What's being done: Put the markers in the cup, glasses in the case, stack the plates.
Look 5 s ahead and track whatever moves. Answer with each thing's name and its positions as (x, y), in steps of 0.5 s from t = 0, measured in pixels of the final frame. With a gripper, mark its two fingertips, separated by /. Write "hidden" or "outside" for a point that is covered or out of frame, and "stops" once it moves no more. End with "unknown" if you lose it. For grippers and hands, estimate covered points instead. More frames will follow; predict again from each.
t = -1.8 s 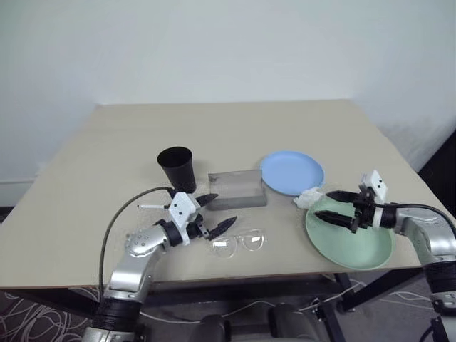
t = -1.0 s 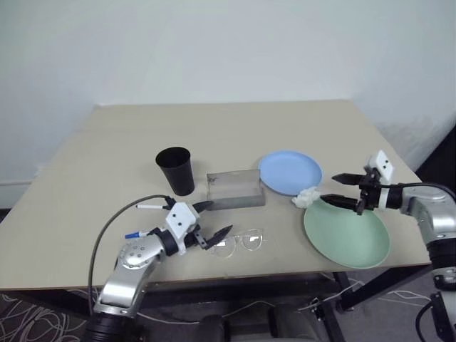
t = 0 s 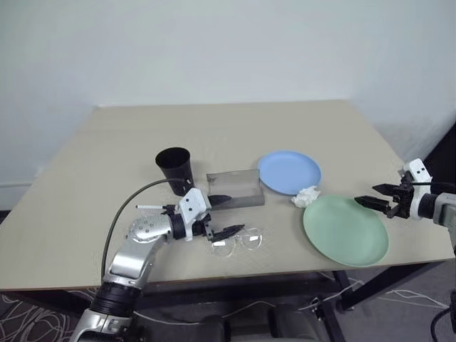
green plate: (346, 231) (346, 230) (344, 230) (329, 215) (307, 176) (294, 172) (286, 169) stops
crumpled white tissue: (306, 197) (306, 197) (303, 197) (298, 197) (295, 201) (307, 202) (313, 203) (312, 201) (312, 195) (313, 189) (308, 168)
right gripper: (372, 187)/(354, 199) (371, 201)/(356, 209) (366, 209)/(357, 213) (349, 192)/(347, 193) (333, 155)/(331, 157) (326, 148)/(323, 152) (323, 153)/(318, 158) (322, 172)/(315, 179) (317, 177)/(312, 183) (313, 182)/(308, 186) (305, 170)/(302, 174)

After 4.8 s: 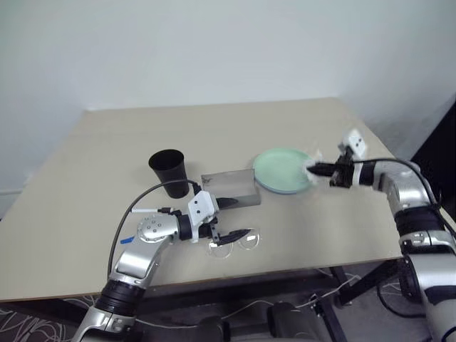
crumpled white tissue: (313, 167) (300, 169) (287, 172) (282, 173) (283, 173) (283, 173) (285, 173) stops
clear eyeglasses: (234, 242) (234, 242) (234, 242) (235, 242) (236, 243) (237, 243) (238, 230) (238, 209) (237, 187) (236, 193) (236, 194)
left gripper: (239, 201)/(251, 230) (235, 203)/(242, 233) (232, 206)/(234, 237) (233, 214)/(232, 240) (236, 224)/(234, 240) (238, 235)/(236, 240) (239, 224)/(237, 227) (239, 203)/(237, 205) (239, 181)/(238, 184) (240, 190)/(240, 195) (237, 151)/(235, 165)
right gripper: (309, 167)/(306, 170) (299, 174)/(296, 181) (290, 181)/(286, 193) (282, 188)/(278, 203) (278, 195)/(274, 209) (274, 201)/(270, 216) (273, 201)/(269, 216) (274, 199)/(269, 213) (274, 197)/(269, 210) stops

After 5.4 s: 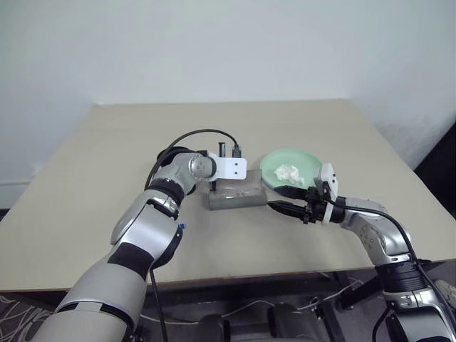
gray glasses case: (237, 190) (237, 199) stops
blue-capped marker: (155, 232) (155, 232) (152, 233) (154, 232) (155, 237) (160, 233) (201, 145) (175, 137) (185, 170) (181, 171) (178, 172)
left gripper: (241, 165)/(237, 177) (235, 190)/(234, 193) (197, 204)/(196, 208) (180, 218)/(175, 234) (177, 227)/(172, 241) (179, 231)/(177, 237) (208, 130)/(211, 136) (176, 119)/(180, 123) (174, 126)/(189, 133) (161, 149)/(168, 164) (146, 180)/(146, 201)
right gripper: (273, 189)/(266, 203) (275, 190)/(269, 204) (273, 190)/(267, 204) (270, 189)/(264, 203) (270, 191)/(264, 204) (270, 191)/(264, 204) (270, 190)/(264, 204) (269, 174)/(262, 188) (269, 177)/(263, 191) stops

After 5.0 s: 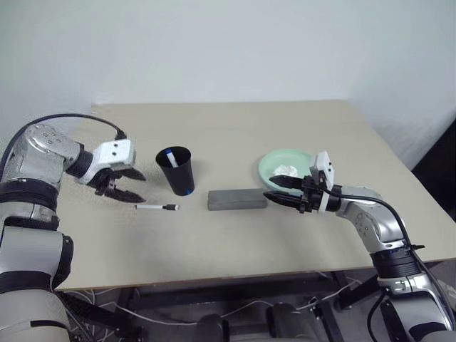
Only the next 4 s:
black-capped marker: (157, 207) (157, 207) (158, 209) (161, 208) (172, 159) (177, 122) (181, 170) hidden (180, 172)
left gripper: (146, 180)/(146, 201) (161, 197)/(160, 216) (166, 207)/(164, 220) (171, 204)/(170, 208) (176, 152)/(177, 156) (177, 112)/(181, 116) (172, 125)/(185, 130) (162, 116)/(186, 128) (172, 170)/(192, 190)
right gripper: (269, 179)/(263, 193) (270, 181)/(264, 196) (271, 183)/(264, 197) (271, 182)/(264, 196) (269, 174)/(263, 189) (268, 167)/(261, 184) (269, 167)/(262, 183) (269, 168)/(262, 184) (281, 174)/(273, 187)

